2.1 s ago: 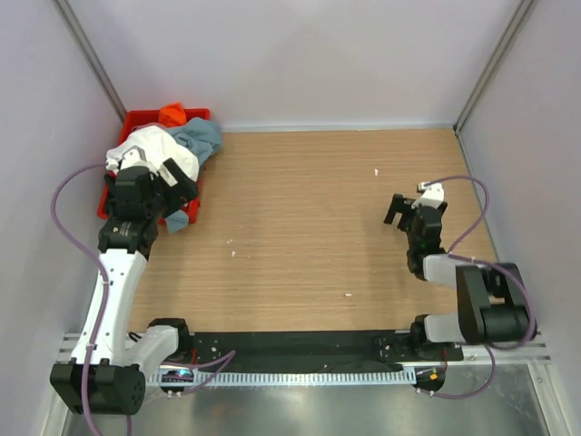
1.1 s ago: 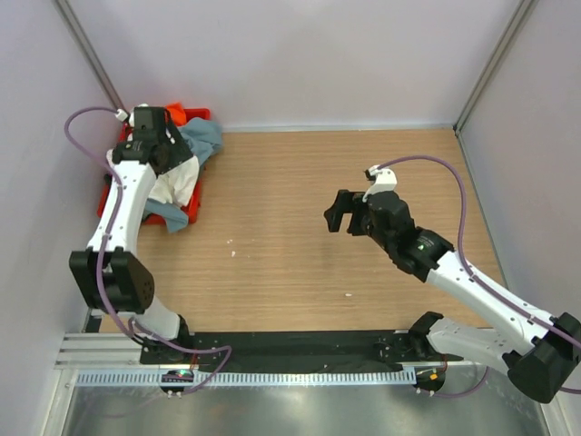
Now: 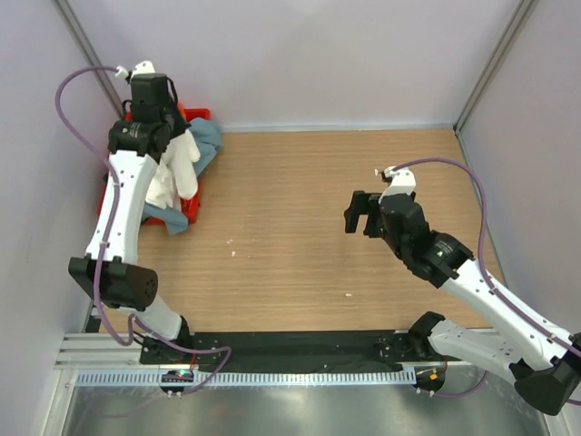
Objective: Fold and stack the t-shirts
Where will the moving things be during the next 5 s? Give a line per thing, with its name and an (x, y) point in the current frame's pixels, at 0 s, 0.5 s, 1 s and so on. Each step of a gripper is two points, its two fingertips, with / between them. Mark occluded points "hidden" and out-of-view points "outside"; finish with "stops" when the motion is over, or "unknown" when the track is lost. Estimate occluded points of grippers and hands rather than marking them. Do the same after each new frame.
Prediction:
white t-shirt with robot arm print: (170, 163) (248, 192) (277, 210) (277, 210) (276, 210) (287, 213) (328, 223) (368, 233) (346, 224) (295, 208) (300, 211)
robot's left gripper: (180, 123)/(181, 123) (293, 128)/(324, 127) (233, 185)/(267, 188) (197, 221)/(231, 221) (195, 216)/(222, 215) (219, 221)/(244, 220) (287, 251)/(317, 256) (325, 253)/(328, 253) (294, 165)/(294, 165) (222, 214)/(251, 205) (230, 227)/(260, 222)
robot's right gripper: (347, 211)/(381, 211) (400, 180)/(437, 196) (341, 243)/(373, 250) (308, 246)/(334, 250) (314, 242)/(314, 242) (421, 179)/(421, 180) (409, 211)/(409, 211) (410, 215)/(410, 215) (415, 206)/(415, 206) (413, 206)/(413, 206) (405, 210)/(405, 210)

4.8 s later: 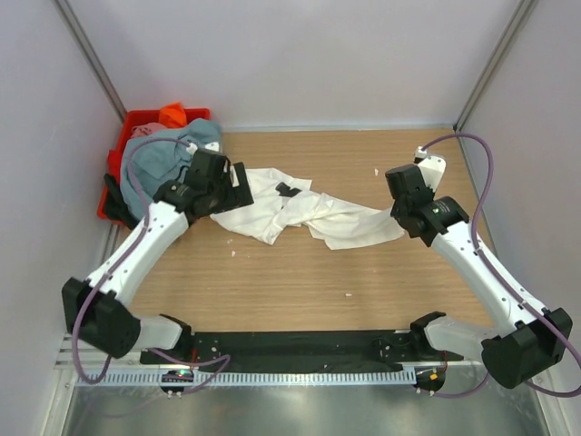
white t-shirt with robot arm print: (300, 211) (300, 211) (300, 211) (300, 211) (306, 213) (334, 229) (331, 271) (323, 264) (330, 237) stops
robot's left gripper: (221, 208)/(252, 199) (242, 244)/(272, 243) (251, 248)/(280, 248) (271, 241)/(271, 241) (248, 200)/(249, 200) (215, 198)/(216, 198) (196, 201)/(196, 202) (248, 181)/(254, 182) (277, 248)/(310, 263) (298, 304)/(327, 318) (322, 317)/(322, 317)
robot's right gripper: (408, 208)/(408, 208) (403, 214)/(403, 214) (401, 218)/(401, 218) (399, 217)/(399, 217) (413, 186)/(413, 186) (477, 179)/(478, 179) (561, 231)/(561, 231) (438, 203)/(439, 203) (444, 214)/(444, 214) (439, 214)/(439, 214) (438, 217)/(438, 217)

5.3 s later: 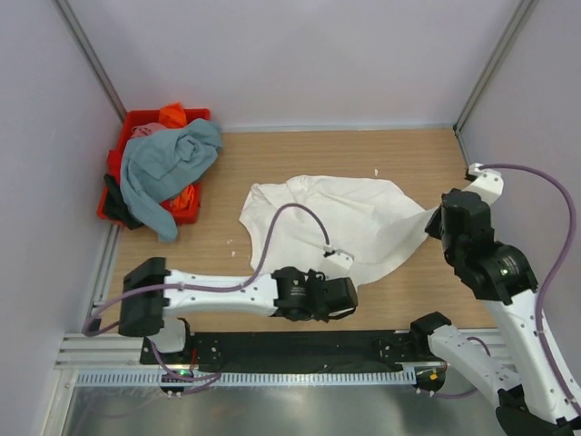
white t-shirt with robot arm print: (329, 233) (363, 277) (394, 324) (337, 248) (304, 238) (304, 238) (309, 238) (318, 239) stops
robot's left gripper: (321, 304)/(322, 304) (220, 216)/(220, 216) (246, 176)/(247, 176) (238, 103)/(268, 101) (254, 158)/(286, 158) (235, 227)/(267, 229) (234, 239)/(266, 238) (208, 236)/(243, 236) (198, 238)/(233, 240) (186, 240)/(222, 241) (186, 240)/(222, 241)
robot's right gripper: (438, 212)/(439, 212) outside outside (409, 146)/(438, 150) (411, 152)/(445, 163) (358, 192)/(382, 203) (391, 200)/(412, 218) (412, 208)/(438, 224) (308, 148)/(336, 151) (278, 173)/(298, 174) (272, 174)/(290, 176)

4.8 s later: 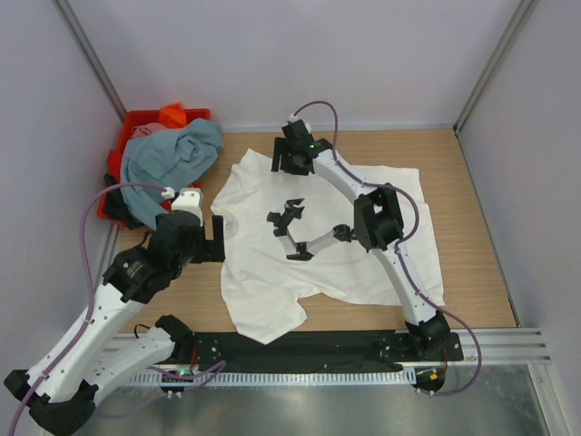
white t-shirt with robot arm print: (320, 240) (320, 240) (320, 240) (324, 227) (327, 221) (327, 221) (328, 230) (332, 246) (333, 248) (335, 251) (336, 253)
robot's left gripper: (186, 240)/(222, 242) (186, 240)/(222, 241) (186, 240)/(222, 241) (187, 240)/(223, 242) (187, 240)/(223, 241) (227, 250)/(259, 247) (256, 247)/(256, 247) (250, 289)/(270, 288) (213, 257)/(247, 255) (171, 239)/(210, 240) (184, 236)/(223, 241)
robot's right gripper: (272, 171)/(291, 173) (270, 174)/(286, 176) (275, 174)/(277, 174) (300, 137)/(309, 148) (301, 133)/(318, 148) (313, 162)/(339, 170) (365, 213)/(389, 226) (378, 229)/(402, 247) (317, 175)/(346, 183) (259, 165)/(280, 170) (254, 166)/(273, 173)

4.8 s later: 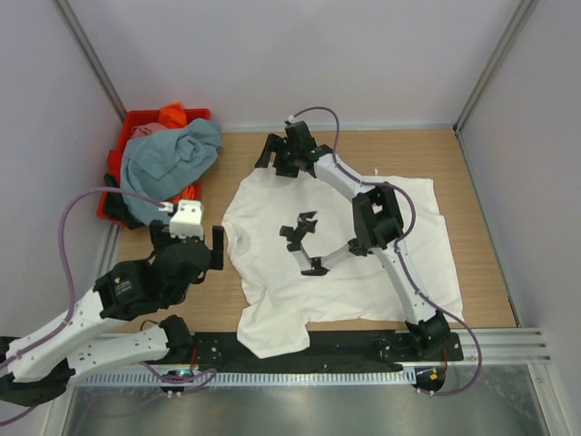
white t-shirt with robot arm print: (336, 253) (336, 253) (336, 253) (336, 252) (336, 251) (336, 251) (335, 245) (332, 214) (330, 203) stops
robot's left gripper: (180, 236)/(219, 240) (181, 236)/(220, 240) (182, 236)/(221, 240) (182, 236)/(221, 240) (189, 238)/(228, 242) (232, 230)/(264, 229) (256, 214)/(284, 211) (261, 171)/(286, 165) (241, 171)/(273, 166) (221, 281)/(251, 277) (238, 289)/(262, 281)
robot's right gripper: (255, 168)/(275, 174) (257, 170)/(273, 175) (270, 174)/(273, 175) (275, 162)/(275, 162) (292, 116)/(310, 128) (368, 153)/(393, 167) (376, 194)/(401, 205) (373, 154)/(396, 165) (381, 149)/(408, 161) (396, 216)/(424, 233) (401, 217)/(428, 236)

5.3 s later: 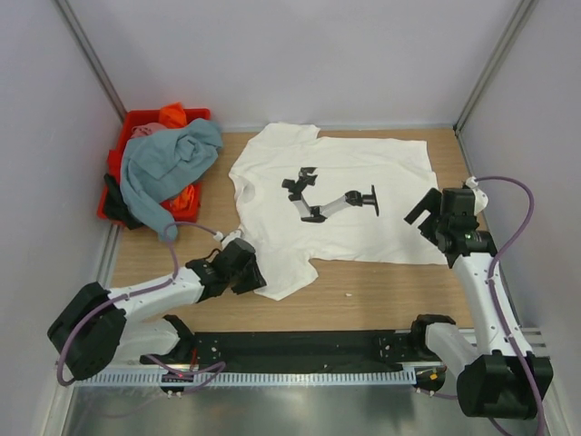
white t-shirt with robot arm print: (330, 203) (331, 201) (331, 202) (331, 202) (331, 202) (330, 202) (329, 188) stops
robot's left gripper: (257, 285)/(264, 282) (260, 261)/(260, 261) (262, 270)/(262, 270) (262, 268)/(262, 268) (252, 261)/(252, 261) (243, 253)/(243, 253) (257, 181)/(257, 181) (251, 171)/(251, 171) (245, 170)/(263, 161) (217, 199)/(238, 189) (236, 241)/(247, 238)
robot's right gripper: (411, 217)/(437, 238) (434, 249)/(445, 278) (435, 249)/(443, 274) (434, 251)/(436, 255) (438, 246)/(438, 246) (441, 241)/(441, 241) (436, 202)/(436, 202) (427, 189)/(427, 189) (417, 180)/(427, 196) (420, 184)/(440, 206) (399, 218)/(422, 236)

